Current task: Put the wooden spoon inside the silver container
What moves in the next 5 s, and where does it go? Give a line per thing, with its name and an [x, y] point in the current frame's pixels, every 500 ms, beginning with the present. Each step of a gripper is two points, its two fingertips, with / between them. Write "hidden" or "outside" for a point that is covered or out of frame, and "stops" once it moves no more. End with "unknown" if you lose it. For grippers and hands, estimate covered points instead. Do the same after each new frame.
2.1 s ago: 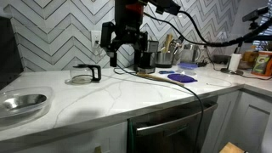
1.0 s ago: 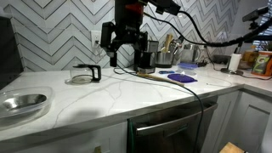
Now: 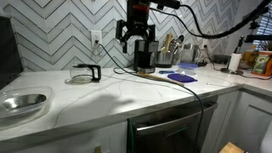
gripper: [145, 53]/[126, 54] [157, 50]/[141, 54] [157, 53]/[143, 58] [153, 58]/[140, 62] [153, 58]/[140, 61] [148, 62]/[137, 66] [141, 68]/[130, 72] [139, 70]/[129, 75] [141, 71]/[130, 75] [139, 73]/[134, 75] [138, 73]/[136, 74]

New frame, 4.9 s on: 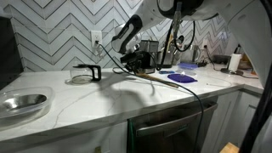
wooden spoon: [155, 79] [155, 79] [155, 75] [157, 68] [161, 55] [165, 42] [165, 35] [165, 30] [161, 24] [156, 21] [153, 27]
gripper: [138, 73]/[136, 74] [137, 73]/[135, 73] [135, 69]/[134, 69] [136, 60]/[134, 61] [139, 49]/[137, 50] [145, 35]/[143, 36] [150, 14]/[149, 15] [149, 15]/[148, 15] [147, 6]/[145, 6] [145, 1]/[144, 1] [144, 9]/[143, 8]

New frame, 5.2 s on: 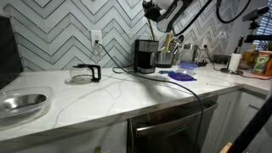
wooden spoon: [152, 30] [154, 36] [156, 39] [157, 44] [158, 46] stops
gripper: [146, 12]/[144, 11] [148, 16]/[147, 15] [151, 18]/[150, 17] [152, 23]/[151, 22] [154, 27]/[153, 26] [156, 30]/[155, 30] [157, 33]/[155, 31] [159, 33]/[151, 28] [158, 29]/[148, 24] [161, 23]/[149, 21] [158, 30]/[146, 30]

